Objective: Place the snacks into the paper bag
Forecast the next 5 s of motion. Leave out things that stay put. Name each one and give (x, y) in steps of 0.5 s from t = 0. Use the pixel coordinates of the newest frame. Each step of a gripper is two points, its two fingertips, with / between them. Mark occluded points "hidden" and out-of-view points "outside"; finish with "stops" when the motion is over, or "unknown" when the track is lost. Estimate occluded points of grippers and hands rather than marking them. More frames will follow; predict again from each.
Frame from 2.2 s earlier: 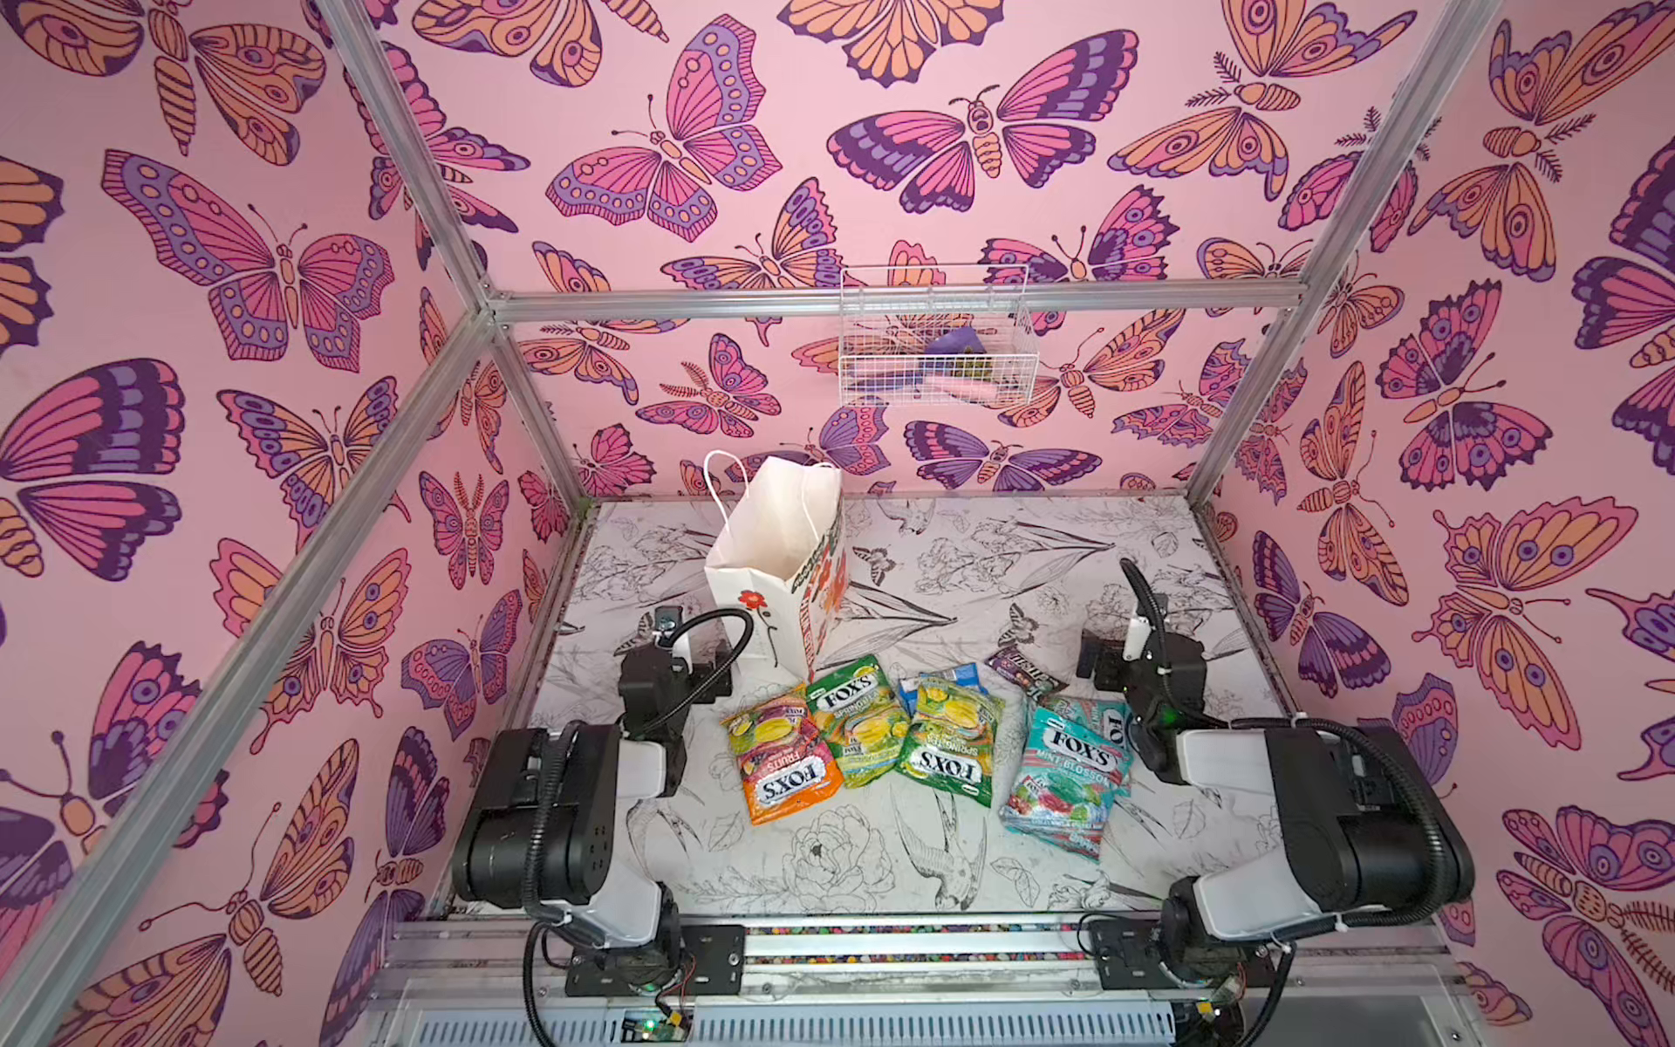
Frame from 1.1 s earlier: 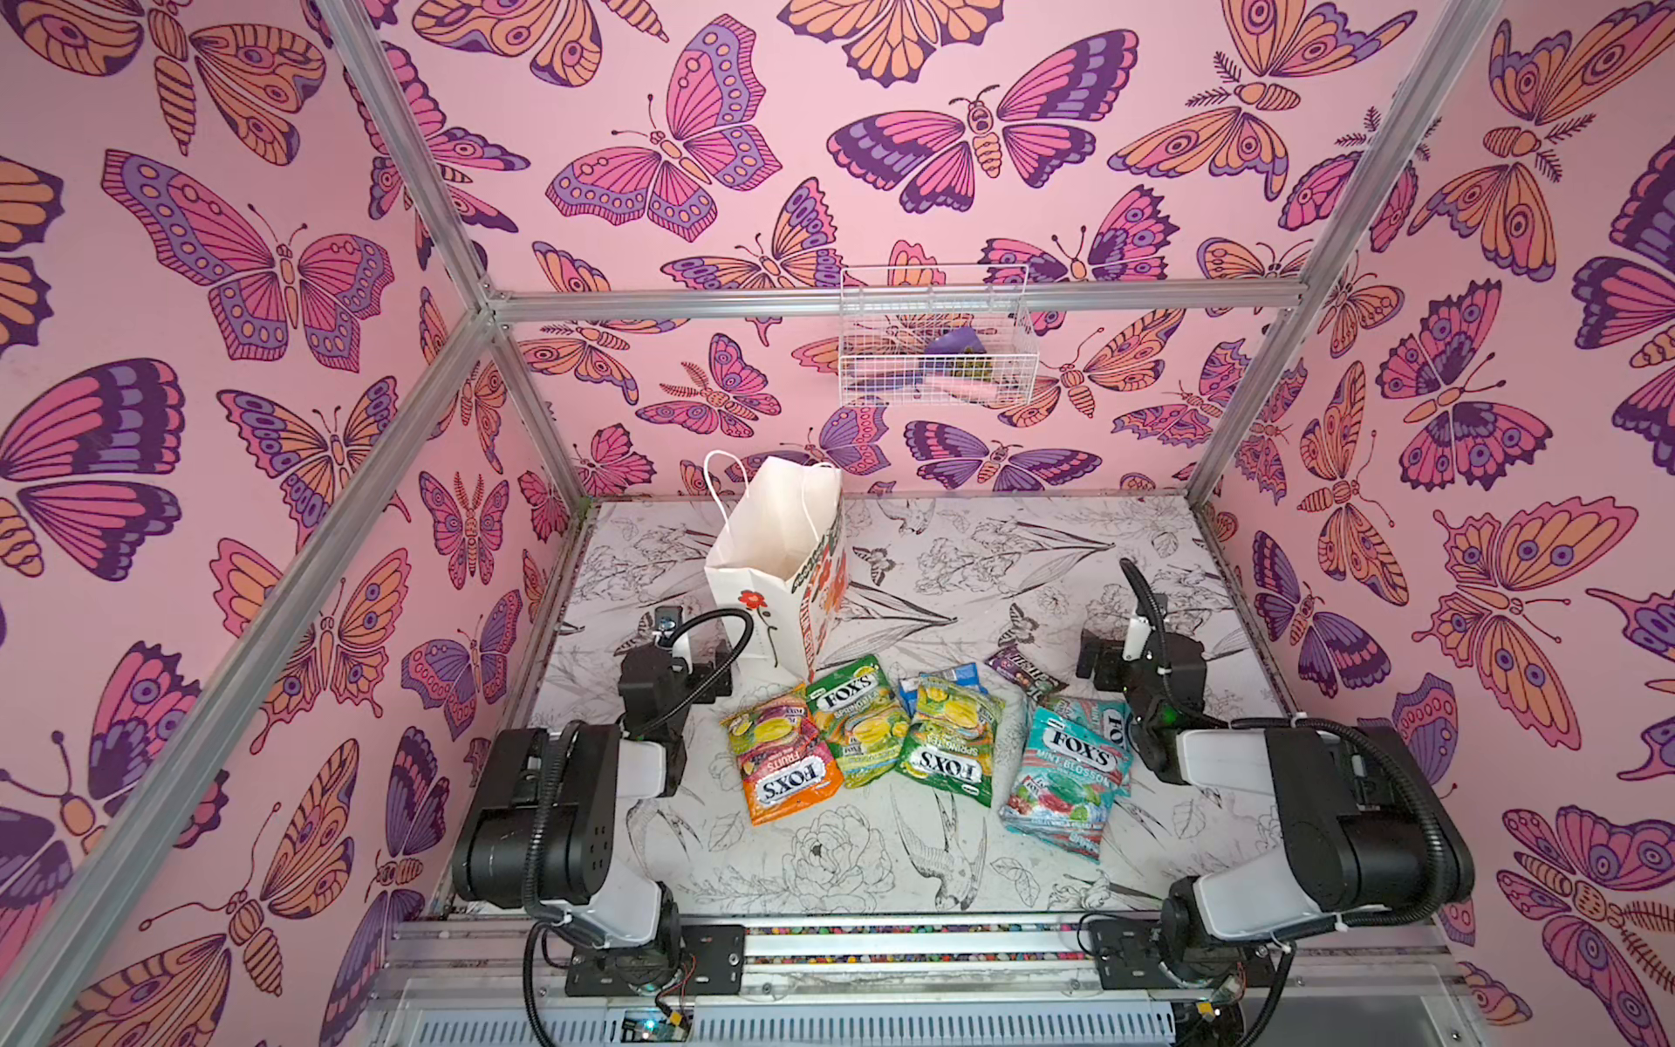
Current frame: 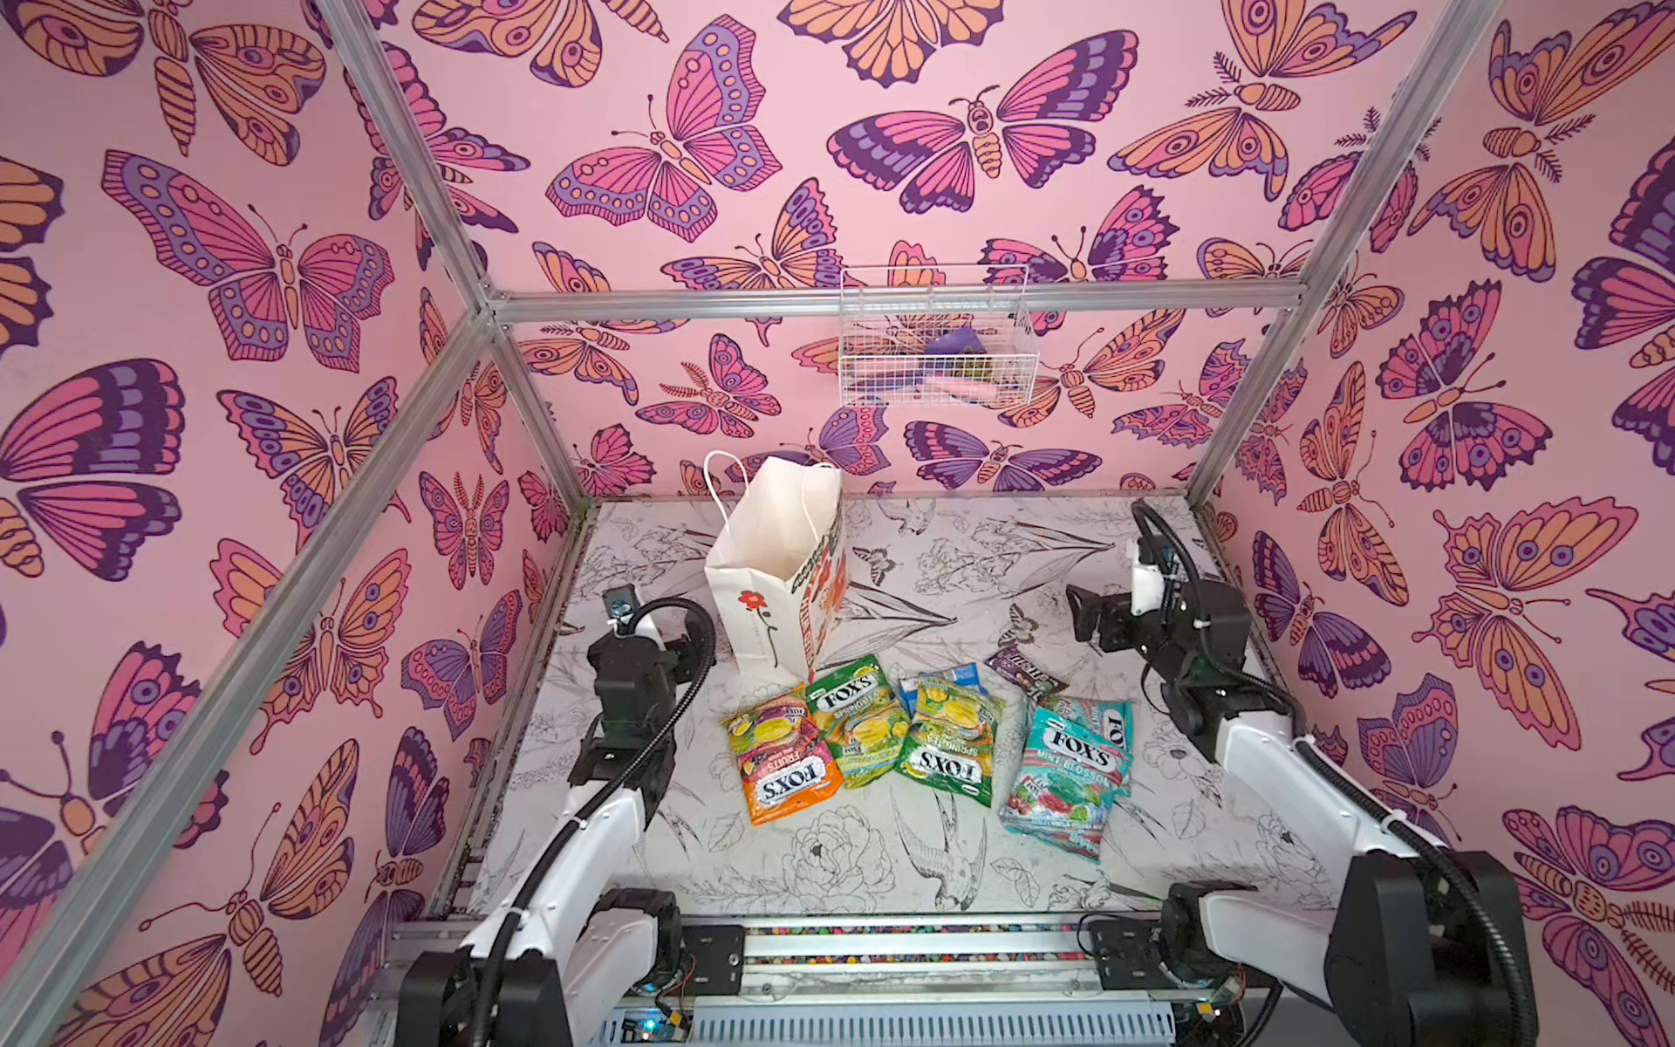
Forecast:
teal Fox's candy packet: (1065, 780) (1065, 780) (1065, 780) (1065, 780) (1065, 780) (1065, 780) (1062, 780) (1057, 777) (1053, 771) (1056, 747) (1049, 710)
left gripper: (715, 644)/(696, 618) (713, 620)/(696, 580) (720, 597)/(712, 558) (733, 599)/(728, 563) (735, 599)/(733, 568) (735, 601)/(733, 569) stops
right gripper: (1076, 633)/(1068, 586) (1074, 626)/(1051, 585) (1084, 636)/(1057, 599) (1097, 699)/(1084, 670) (1091, 759)/(1086, 736) (1090, 771)/(1083, 749) (1086, 777)/(1078, 760) (1084, 770)/(1077, 758) (1079, 761)/(1076, 752) (1073, 730)/(1070, 720) (1063, 695)/(1060, 687)

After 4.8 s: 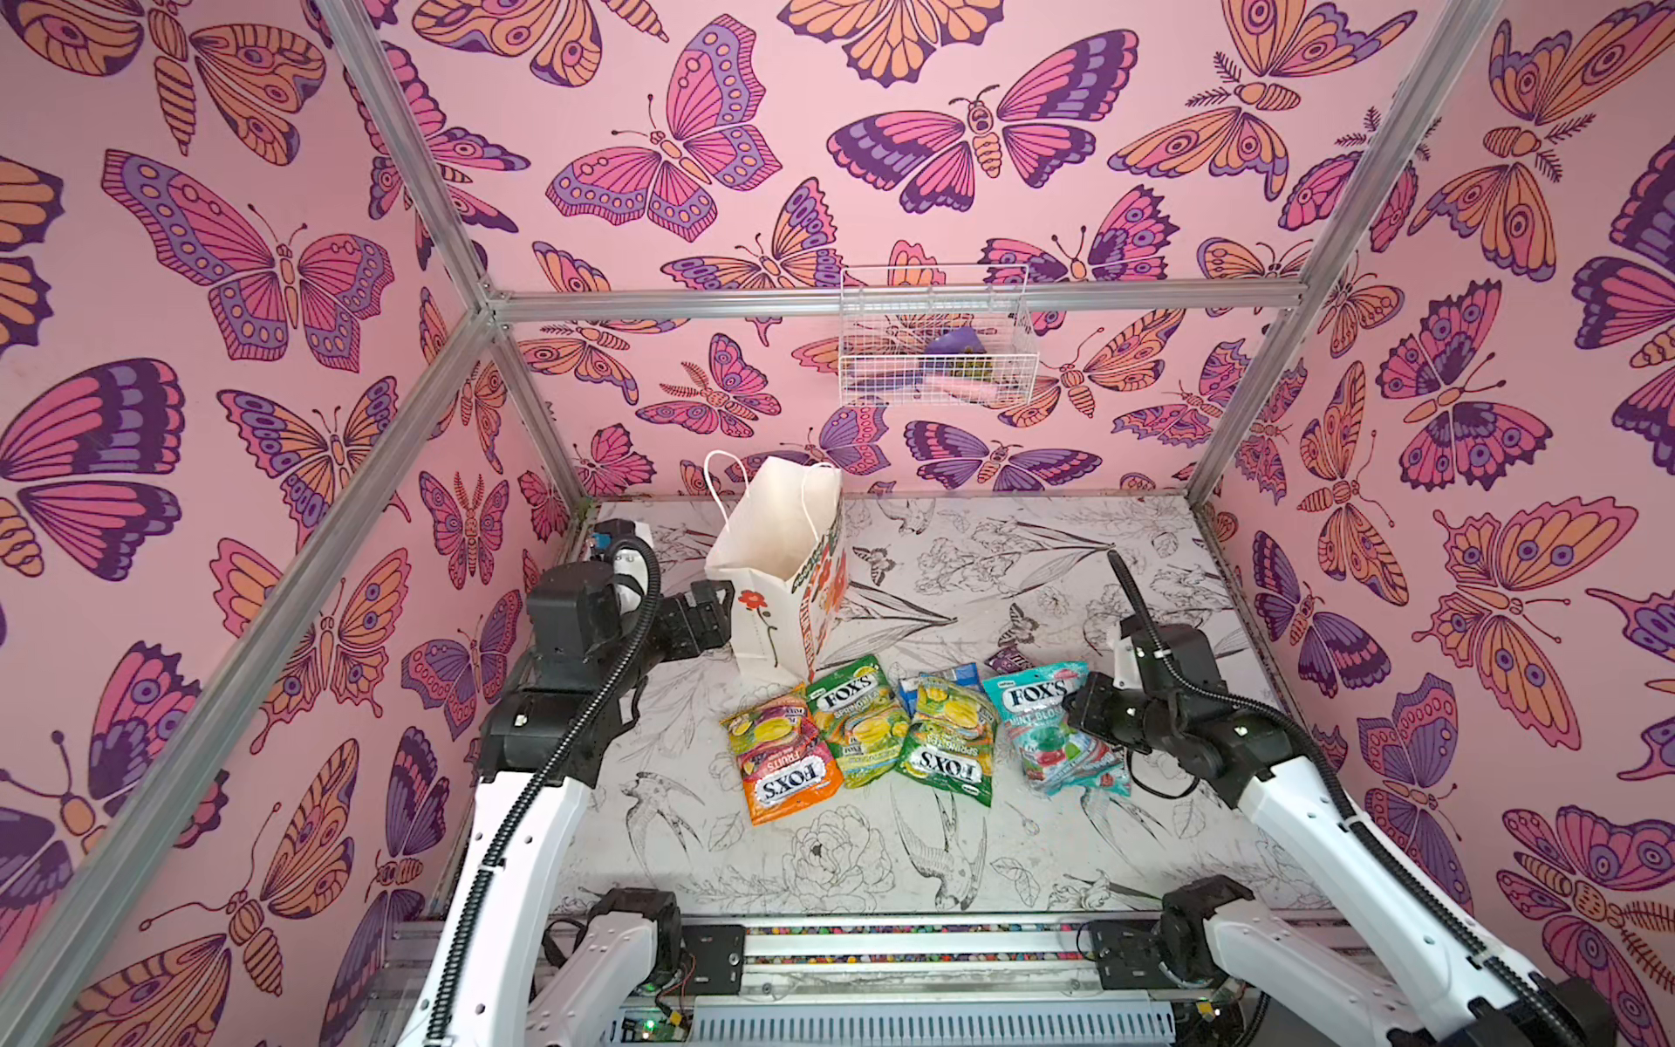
teal Fox's candy packet: (1052, 725) (1044, 688) (1036, 673) (1023, 647) (1004, 616) (997, 623) (995, 626) (995, 623) (987, 623) (969, 595) (950, 550)
left gripper: (733, 607)/(730, 581) (733, 610)/(730, 584) (733, 610)/(730, 584) (735, 610)/(733, 584) (738, 595)/(735, 570) (738, 561)/(731, 541) (738, 542)/(730, 523) (730, 542)/(725, 529) (728, 539)/(725, 531) (732, 548)/(729, 540) (733, 555)/(730, 547)
right gripper: (1065, 707)/(1063, 699) (1060, 678)/(1057, 670) (1052, 660)/(1050, 652) (1042, 636)/(1039, 628) (1022, 606)/(1019, 598) (1013, 611)/(1011, 603) (1013, 612)/(1010, 605) (1013, 612)/(1010, 605) (1008, 610)/(1005, 602) (992, 590)/(992, 582) (979, 544)/(981, 537)

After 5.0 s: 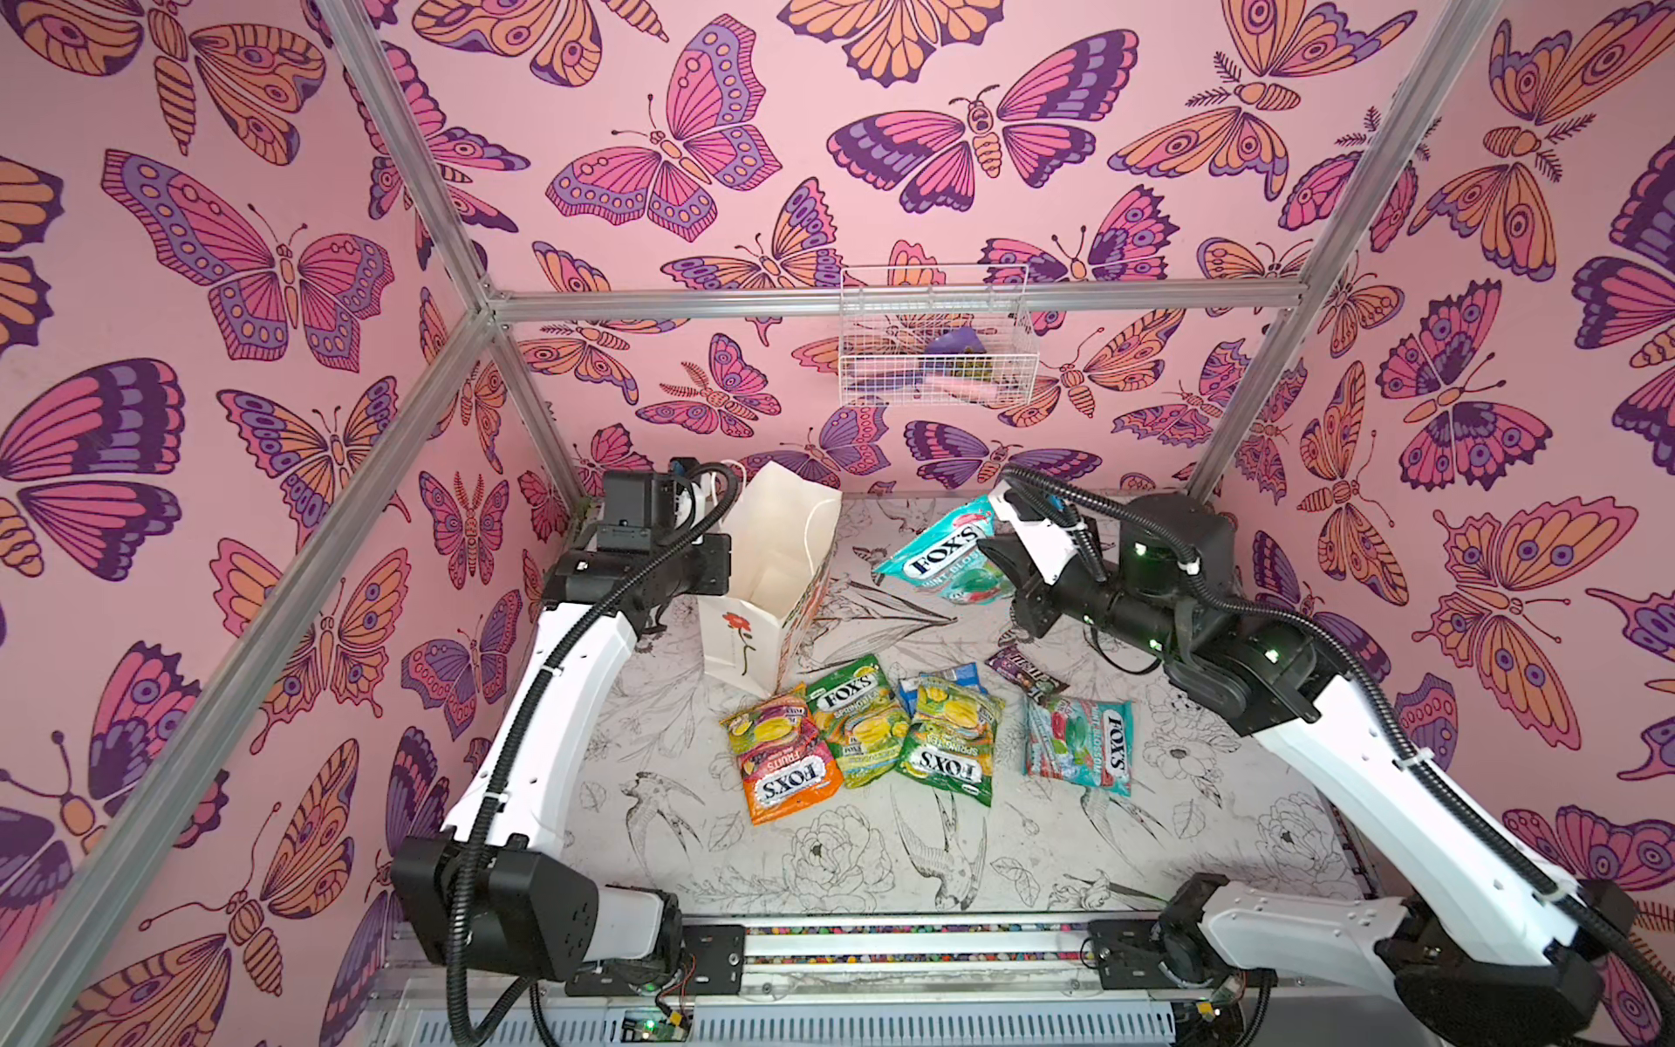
teal Fox's candy packet: (950, 550) (926, 486) (890, 459) (846, 460) (801, 466) (794, 491) (788, 516) (780, 539) (777, 542) (777, 550) (775, 558)
right gripper: (979, 544)/(981, 537) (953, 481)/(957, 471) (914, 454)/(919, 443) (869, 453)/(874, 442) (824, 455)/(827, 445) (814, 479)/(817, 468) (804, 502)/(807, 492) (793, 523)/(796, 513) (790, 526)/(793, 516) (788, 534)/(790, 521) (781, 544)/(787, 518)

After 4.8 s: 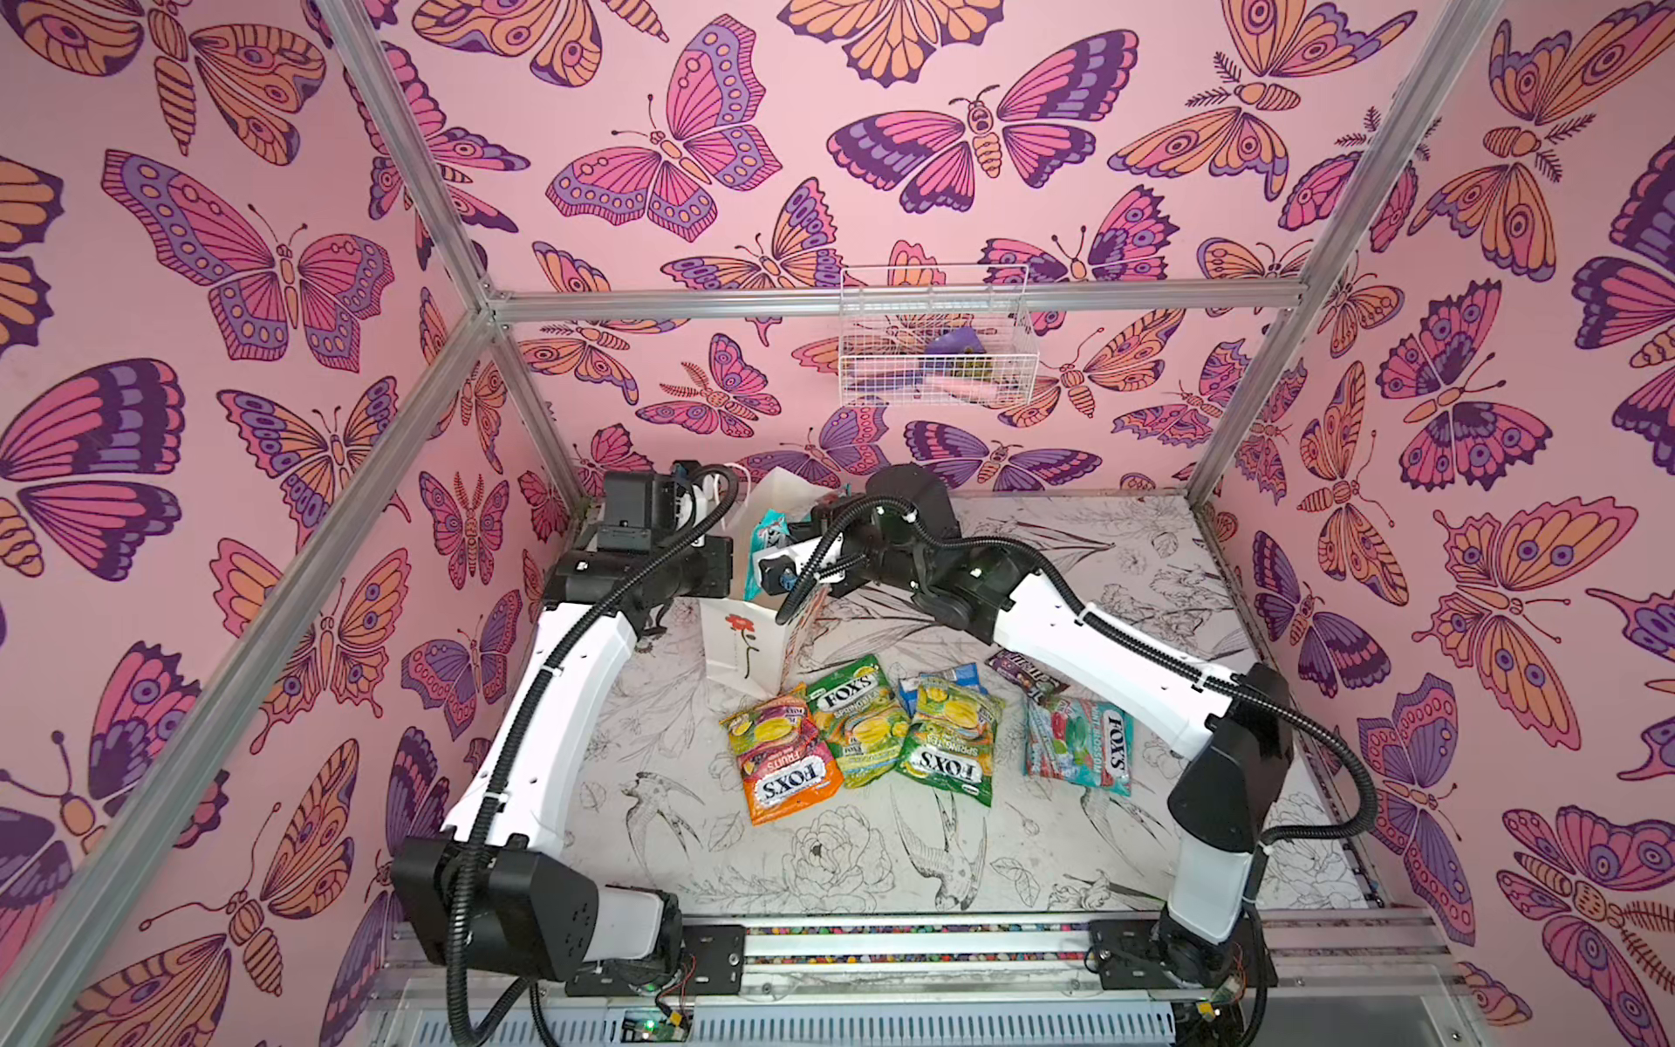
right gripper: (783, 542)/(788, 521) (778, 549)/(785, 513) (784, 553)/(795, 508) (821, 547)/(840, 511) (856, 545)/(882, 516) (861, 586)/(885, 562) (866, 628)/(886, 607) (854, 660)/(870, 636) (838, 686)/(851, 660) (817, 704)/(830, 678) (809, 712)/(821, 685)

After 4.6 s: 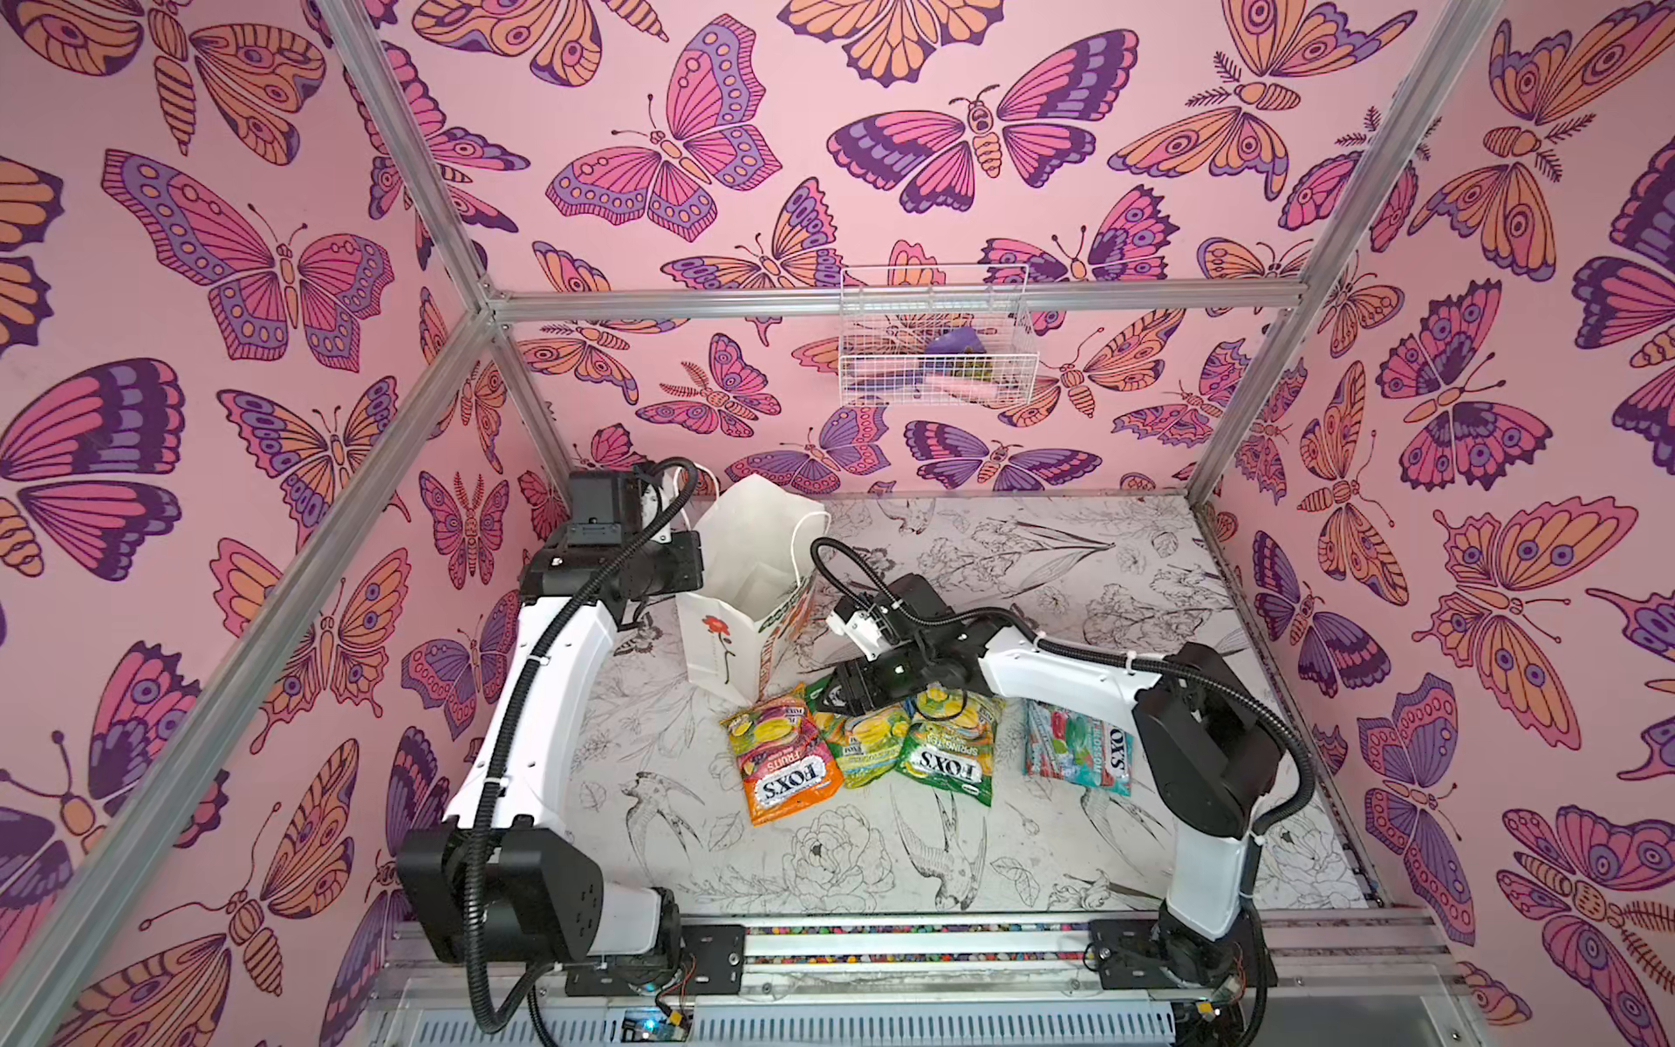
orange Fox's candy packet: (780, 756) (780, 756) (780, 756) (780, 756) (779, 756) (777, 754) (777, 756) (790, 751) (810, 735) (819, 718) (830, 698)
right gripper: (814, 707)/(827, 681) (808, 713)/(820, 686) (802, 719)/(813, 691) (797, 723)/(807, 696) (791, 725)/(801, 706) (796, 725)/(801, 715) (798, 725)/(801, 717) (805, 724)/(808, 717) (813, 709)/(815, 701) (822, 695)/(824, 687) (835, 676)/(838, 669)

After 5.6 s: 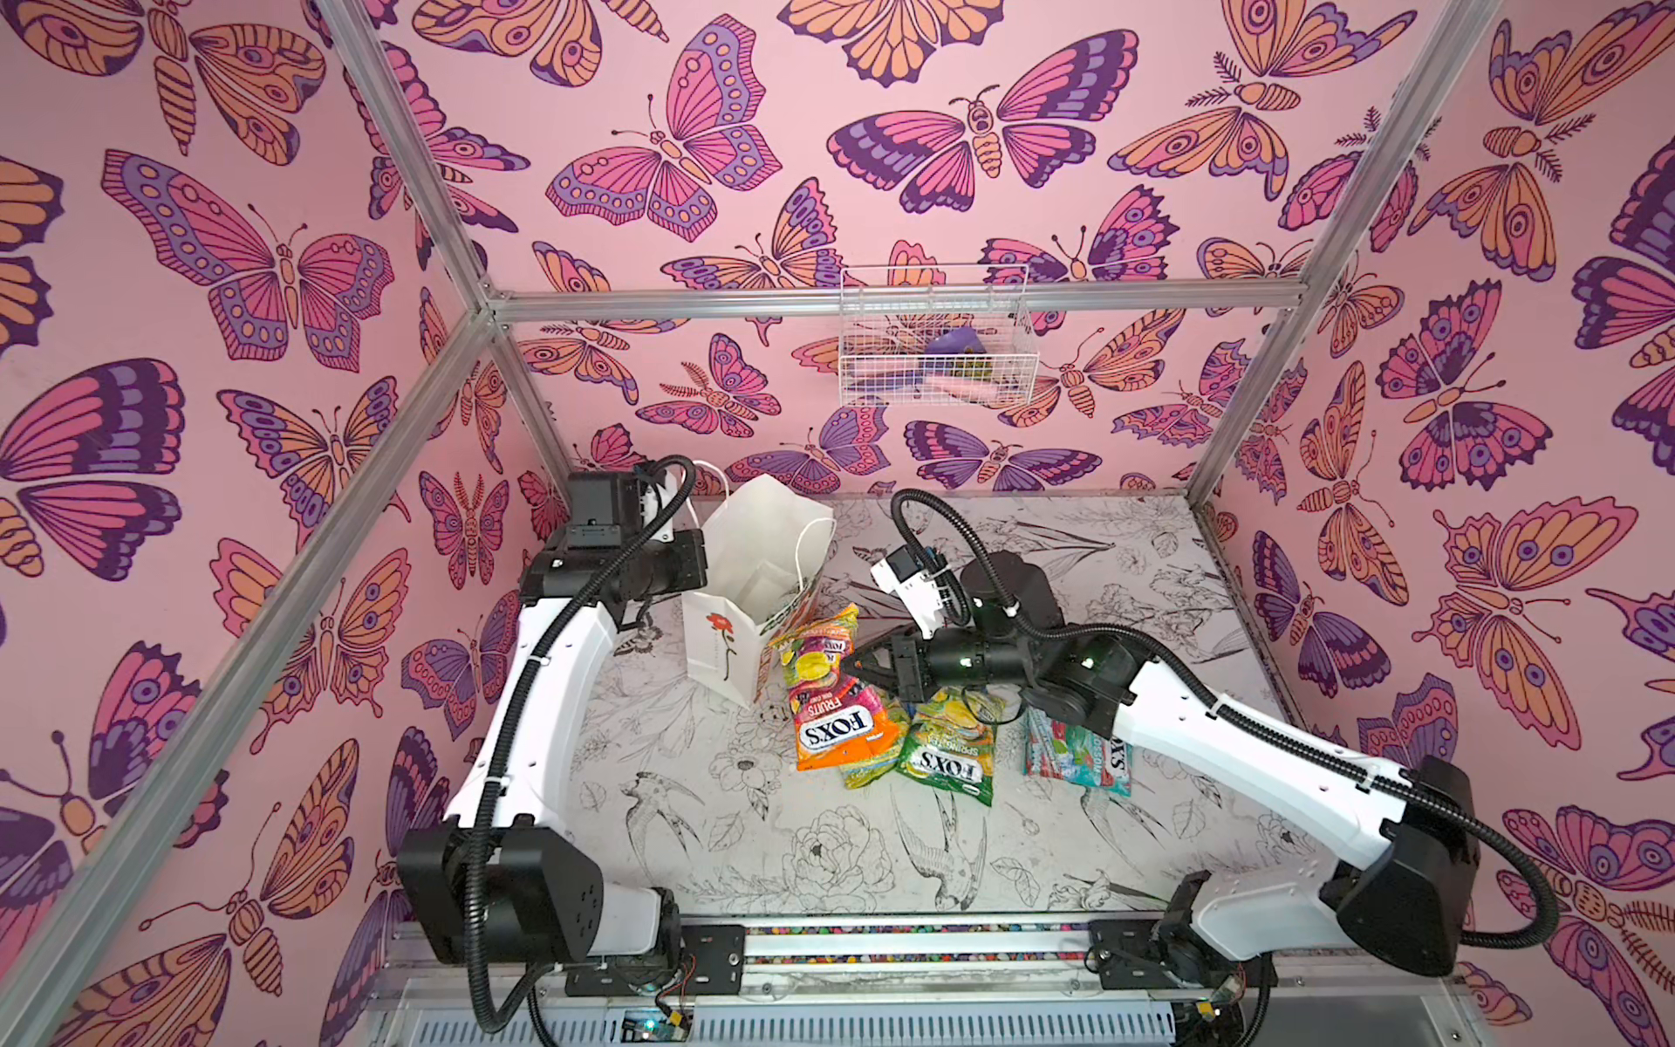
orange Fox's candy packet: (832, 688) (819, 665) (808, 611) (802, 569) (799, 540) (805, 542) (808, 540) (802, 539) (790, 540) (777, 542) (775, 542)
right gripper: (840, 667)/(843, 660) (830, 639)/(832, 631) (824, 586)/(827, 578) (818, 546)/(820, 538) (815, 516)/(817, 508) (818, 519)/(821, 511) (823, 517)/(826, 509) (816, 516)/(819, 508) (803, 517)/(806, 509) (790, 518)/(793, 510) (790, 526)/(796, 513)

